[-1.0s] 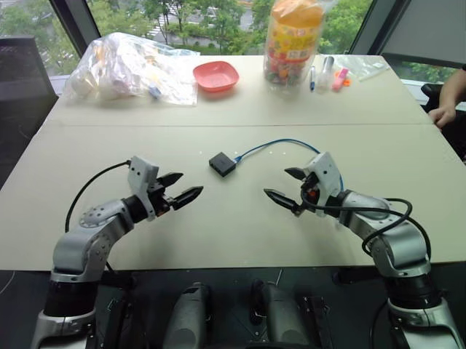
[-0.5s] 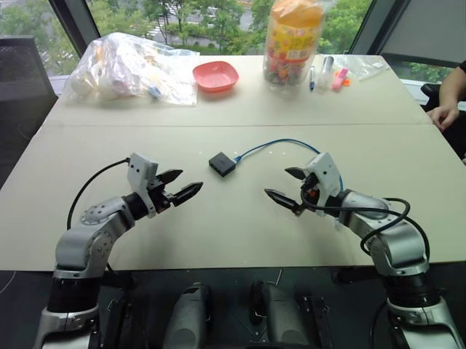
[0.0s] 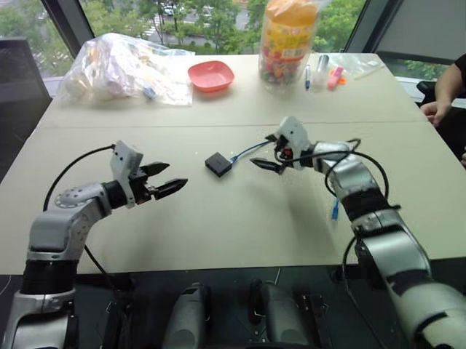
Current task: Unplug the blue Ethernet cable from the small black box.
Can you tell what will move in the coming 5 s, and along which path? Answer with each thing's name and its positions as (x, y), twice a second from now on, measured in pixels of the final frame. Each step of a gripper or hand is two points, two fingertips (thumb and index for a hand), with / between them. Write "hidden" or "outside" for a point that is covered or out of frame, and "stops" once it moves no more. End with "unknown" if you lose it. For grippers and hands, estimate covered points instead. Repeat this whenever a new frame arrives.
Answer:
small black box: (218, 164) (214, 165) (212, 166) (209, 165) (207, 166) (202, 167) (196, 167) (198, 158) (212, 122) (208, 117) (205, 111)
blue Ethernet cable: (304, 164) (300, 164) (299, 166) (299, 168) (297, 169) (292, 169) (288, 169) (292, 168) (304, 160) (304, 157) (302, 154)
left gripper: (170, 164)/(188, 180) (166, 171)/(186, 184) (163, 166)/(185, 177) (159, 151)/(181, 160) (167, 136)/(184, 144) (171, 159)/(186, 170) (160, 165)/(178, 173) (161, 157)/(177, 165) (161, 129)/(174, 132) (196, 114)/(204, 118) (201, 106)/(208, 108)
right gripper: (265, 137)/(250, 159) (234, 151)/(225, 176) (222, 153)/(216, 176) (223, 139)/(220, 152) (226, 148)/(224, 158) (224, 164)/(220, 173) (216, 162)/(211, 177) (213, 162)/(212, 167) (228, 127)/(228, 130) (227, 121)/(226, 124) (245, 112)/(236, 133)
human hand on the left: (423, 113)/(431, 122) (418, 111)/(426, 121) (416, 112)/(423, 121) (421, 113)/(426, 120) (425, 117)/(430, 125) (422, 115)/(426, 123) (412, 110)/(419, 119) (413, 110)/(420, 119) (422, 113)/(428, 121) (423, 113)/(429, 121) (426, 115)/(431, 123)
human hand on the right: (464, 155)/(462, 162) (459, 152)/(456, 159) (459, 152)/(455, 158) (464, 154)/(461, 160) (461, 151)/(458, 157) (458, 147)/(455, 153) (453, 145)/(450, 151) (454, 145)/(451, 152) (463, 150)/(460, 156) (462, 148)/(460, 154) (465, 151)/(462, 156)

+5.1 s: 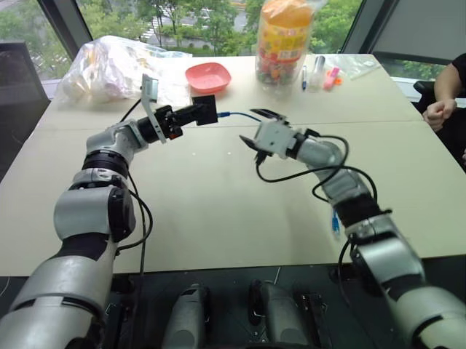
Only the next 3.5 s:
small black box: (205, 110) (209, 108) (217, 109) (212, 108) (204, 109) (229, 127) (243, 133) (249, 151)
blue Ethernet cable: (301, 153) (304, 147) (309, 145) (318, 143) (333, 142) (368, 139) (355, 161) (359, 161)
left gripper: (201, 105)/(208, 107) (206, 103)/(212, 104) (215, 103)/(221, 104) (209, 101)/(215, 102) (202, 103)/(207, 105) (227, 121)/(232, 128) (242, 128)/(249, 137) (246, 142)/(260, 156)
right gripper: (250, 110)/(239, 135) (249, 114)/(238, 123) (239, 110)/(235, 111) (249, 108)/(245, 108) (266, 105)/(263, 105) (295, 107)/(292, 108) (293, 139)/(285, 144) (290, 162)/(271, 169)

